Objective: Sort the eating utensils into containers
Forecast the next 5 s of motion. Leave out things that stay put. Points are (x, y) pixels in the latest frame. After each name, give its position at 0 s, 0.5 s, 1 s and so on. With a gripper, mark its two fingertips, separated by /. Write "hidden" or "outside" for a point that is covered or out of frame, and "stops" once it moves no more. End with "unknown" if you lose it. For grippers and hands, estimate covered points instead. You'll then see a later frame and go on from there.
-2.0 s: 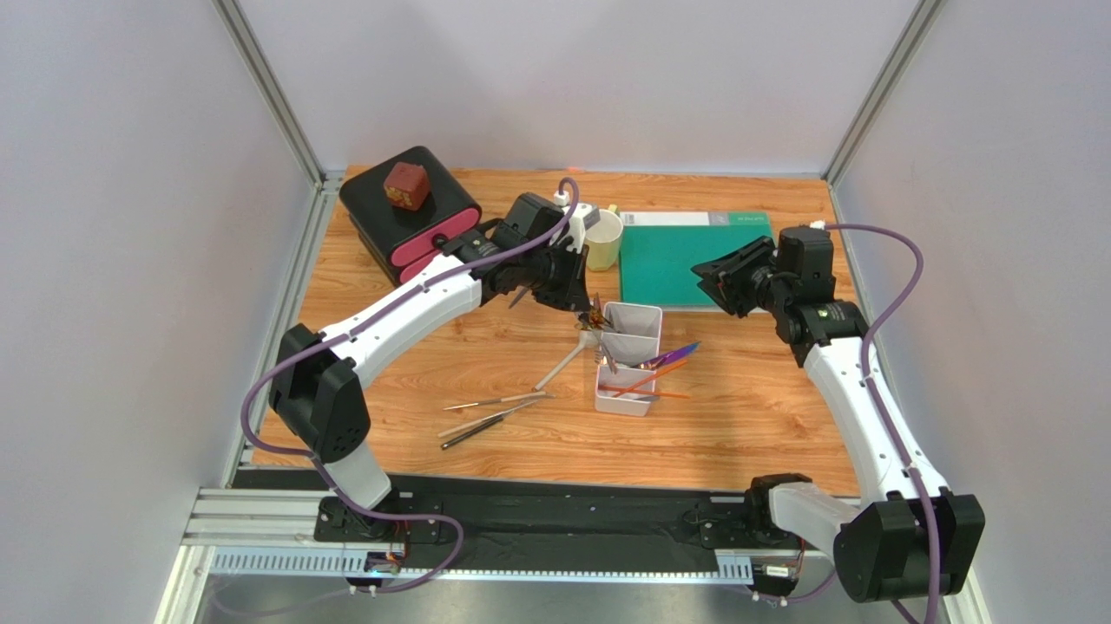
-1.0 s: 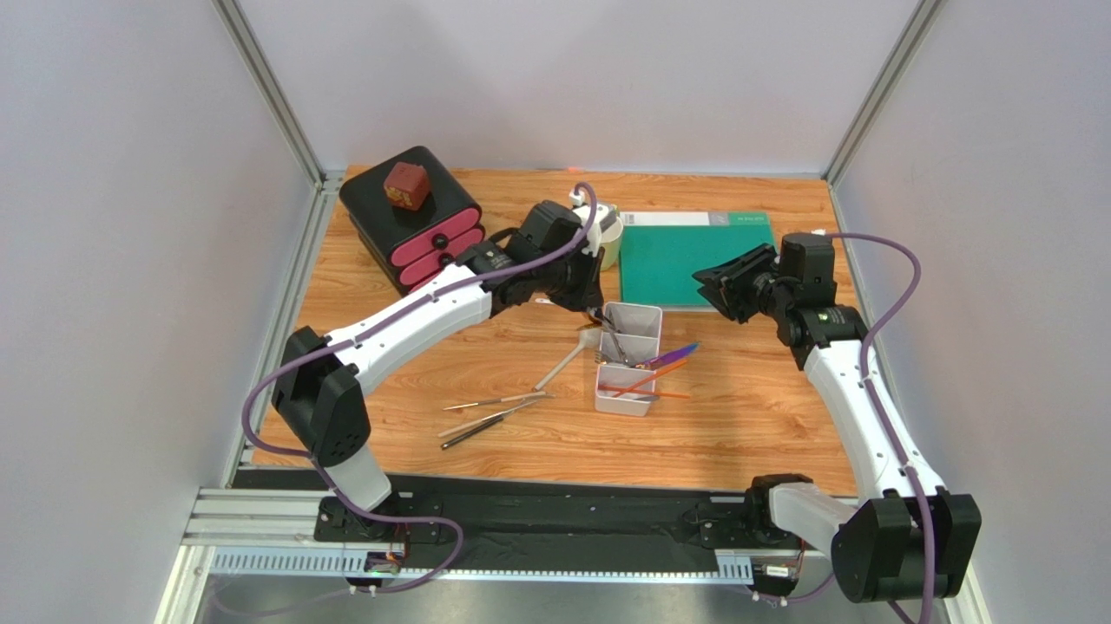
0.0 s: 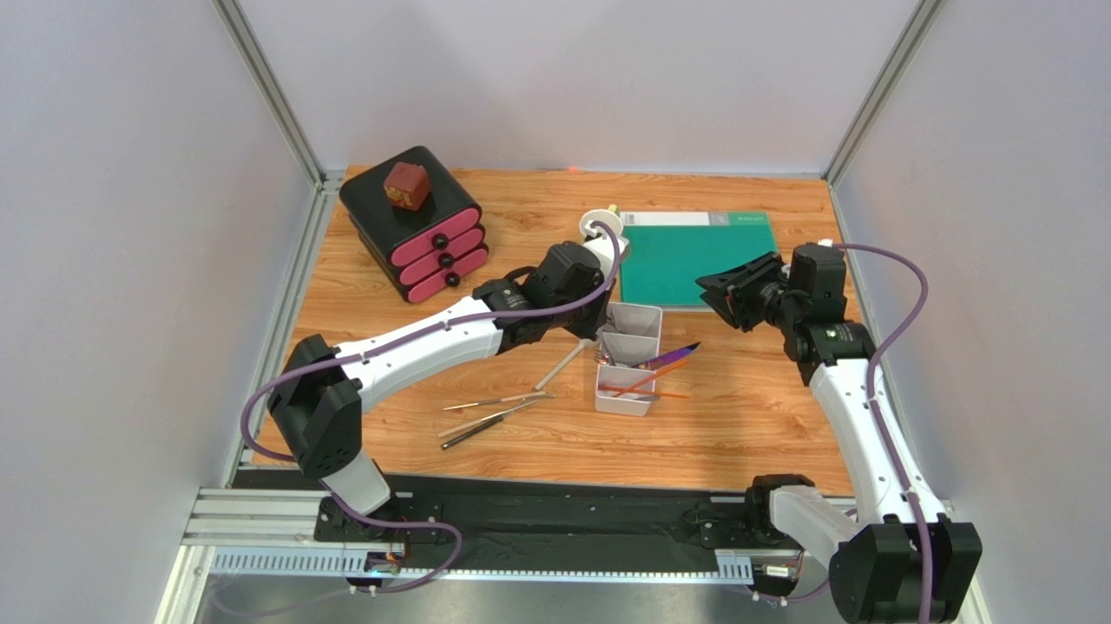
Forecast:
gold spoon: (606, 338) (606, 338) (606, 338) (606, 338) (606, 338) (609, 340) (612, 335) (612, 329) (605, 321) stops
robot's left gripper: (603, 318)/(605, 319) (596, 310)/(601, 313) (596, 311)/(601, 314) (597, 321)/(597, 321) (597, 315)/(597, 315) (601, 311)/(601, 311) (604, 306)/(604, 306) (610, 305)/(610, 305) (597, 312)/(602, 315) (544, 259)/(557, 263) (489, 343)/(501, 348)
robot's right gripper: (699, 281)/(703, 293) (698, 283)/(702, 295) (696, 284)/(700, 296) (695, 287)/(699, 299) (694, 292)/(698, 303) (694, 292)/(697, 303) (694, 292)/(697, 304) (698, 292)/(701, 303) (698, 293)/(701, 304) (701, 296)/(705, 309) (707, 296)/(716, 312)

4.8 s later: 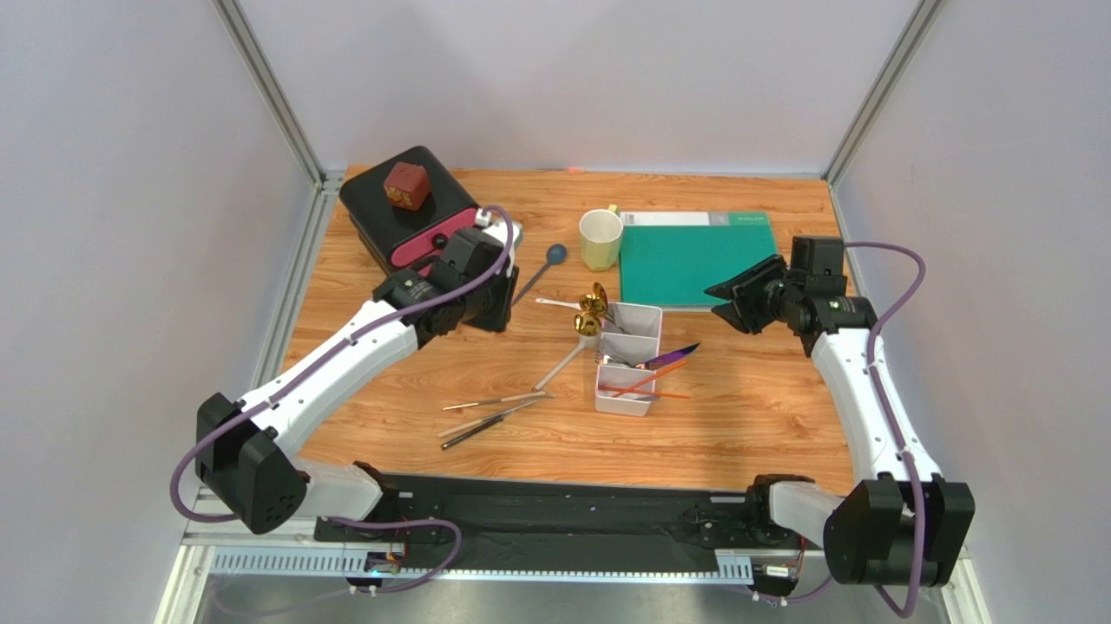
black-handled fork: (490, 423) (490, 423) (490, 423) (490, 423) (490, 418) (493, 405) (505, 397) stops
copper chopstick: (491, 416) (491, 416) (491, 416) (491, 416) (486, 418) (489, 407) (500, 399) (508, 405) (508, 422) (510, 432) (510, 432)
robot's left gripper: (496, 311)/(508, 315) (493, 376)/(505, 381) (509, 393)/(520, 399) (512, 402)/(523, 408) (516, 405)/(516, 405) (512, 377)/(512, 377) (534, 382)/(534, 382) (535, 392)/(536, 392) (532, 394)/(534, 395) (524, 380)/(529, 383) (519, 409)/(524, 411)
robot's right gripper: (708, 291)/(715, 307) (703, 304)/(713, 318) stops

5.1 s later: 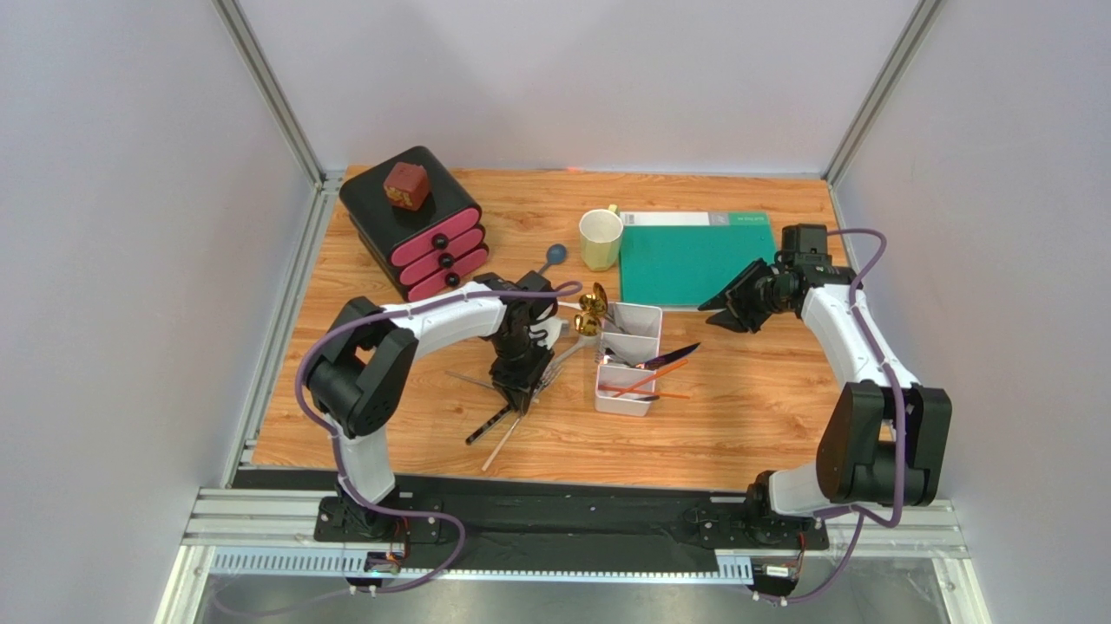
copper chopstick: (510, 432) (510, 432) (509, 433) (531, 399) (595, 350) (610, 352) (620, 354) (631, 362) (642, 371) (647, 377) (647, 378)
robot's left gripper: (520, 410)/(525, 412) (519, 412)/(525, 415) (523, 416)/(523, 416) (521, 371)/(521, 371) (611, 319)/(611, 319) (638, 328)/(638, 328) (653, 331)/(653, 331) (661, 353)/(661, 353) (656, 365)/(656, 366) (633, 362)/(637, 368) (506, 305)/(522, 310)

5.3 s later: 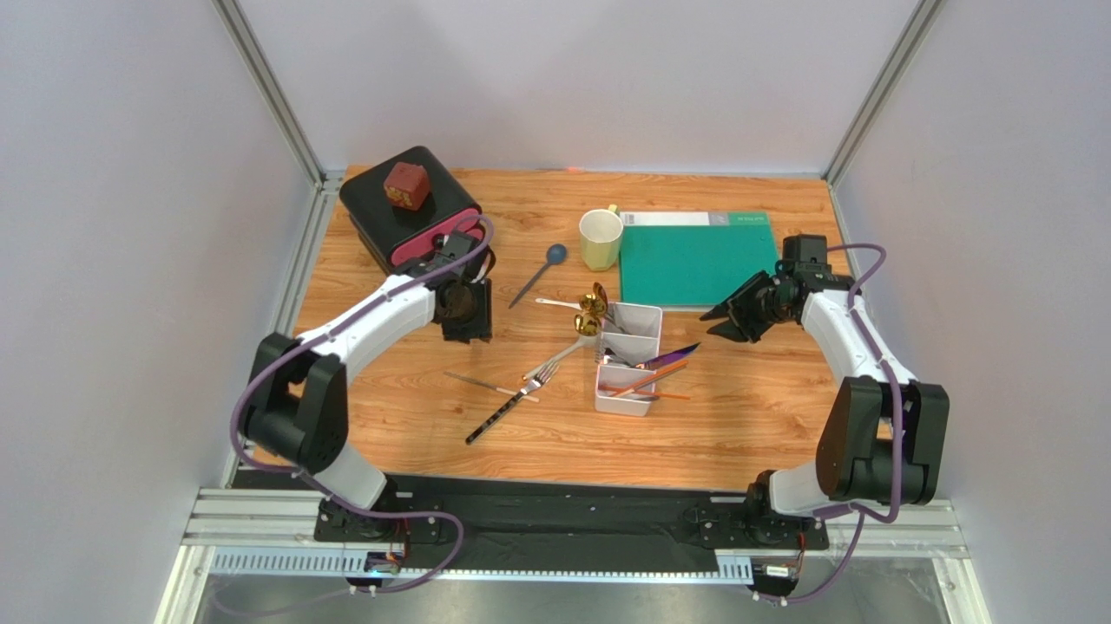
black-handled fork: (510, 404) (510, 404) (510, 404) (510, 404) (508, 409) (453, 437) (436, 445) stops
copper chopstick: (491, 387) (491, 387) (491, 387) (492, 387) (494, 388) (497, 378) (507, 331) (558, 320) (597, 351) (643, 344) (647, 359)
robot's left gripper: (470, 340)/(487, 339) (466, 374)/(483, 368) (465, 387)/(481, 380) (469, 383)/(484, 377) (477, 386)/(490, 382) (494, 372)/(494, 372) (510, 312)/(510, 312) (579, 291)/(579, 291) (625, 341)/(625, 341) (655, 342)/(655, 342) (663, 355)/(663, 355)
robot's right gripper: (703, 318)/(710, 329) (713, 318)/(719, 328) (712, 328)/(718, 338) (714, 328)/(720, 339) (714, 331)/(719, 341) (717, 328)/(722, 337) (717, 328)/(722, 337) (714, 328)/(718, 338) (709, 336)/(712, 346) (707, 345)/(710, 355) (707, 348)/(711, 358)

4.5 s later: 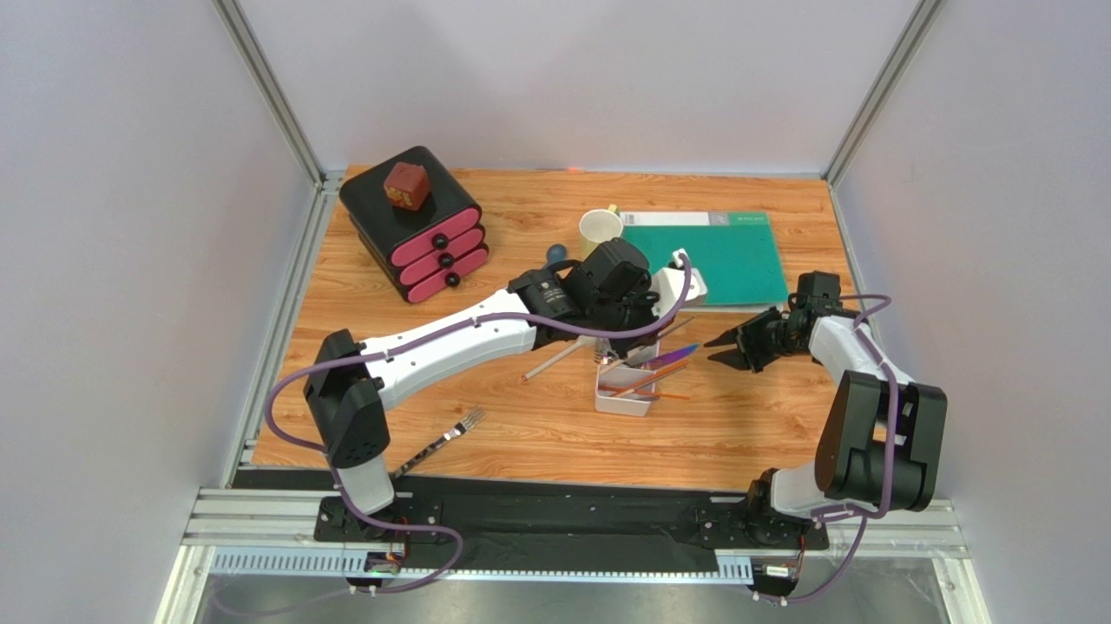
copper chopstick: (647, 343) (647, 360) (648, 371) stops
robot's left gripper: (656, 342)/(656, 342) (663, 356)/(663, 356) (647, 377)/(648, 378) (645, 354)/(650, 363) (524, 314)/(542, 323) (445, 408)/(473, 412) (428, 436)/(456, 435) (430, 439)/(457, 439) (430, 439)/(449, 440) (445, 439)/(447, 439) (446, 422)/(459, 423)

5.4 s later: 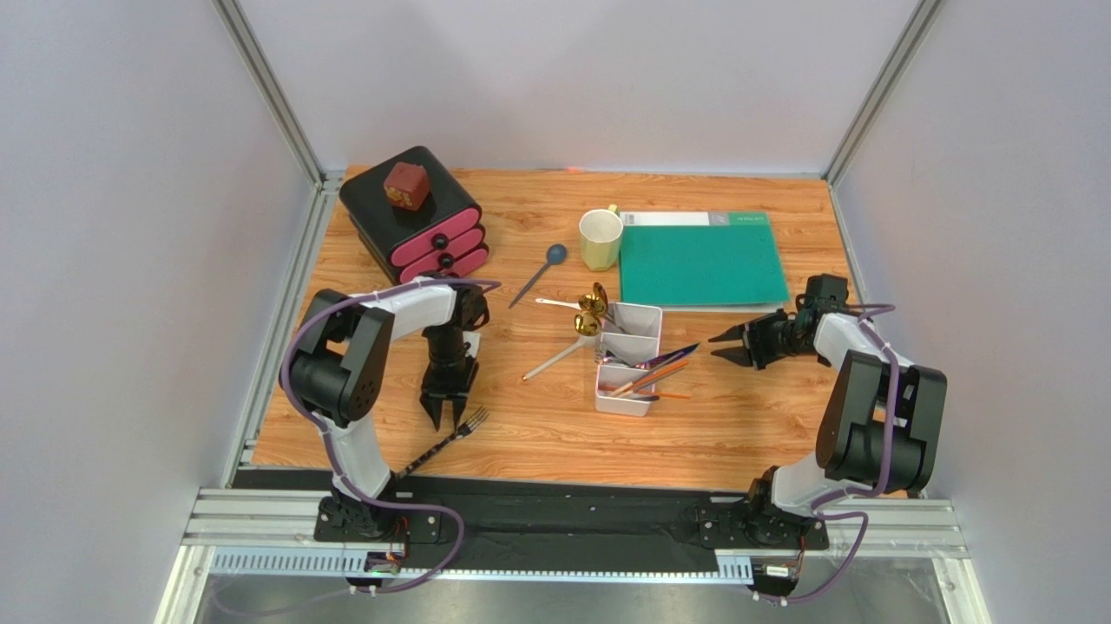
black-handled fork: (441, 445) (441, 445) (441, 449) (441, 447) (441, 448) (441, 449) (443, 448) (456, 443) (483, 427) (494, 401) (495, 399)
robot's left gripper: (440, 429)/(456, 430) (438, 436)/(454, 437) (440, 443)/(456, 446) (443, 443)/(452, 445) (446, 433)/(453, 435) (475, 421)/(475, 421) (480, 426)/(480, 426) (482, 421)/(482, 421) (499, 391)/(499, 391) (506, 359)/(506, 359) (492, 361)/(501, 362)

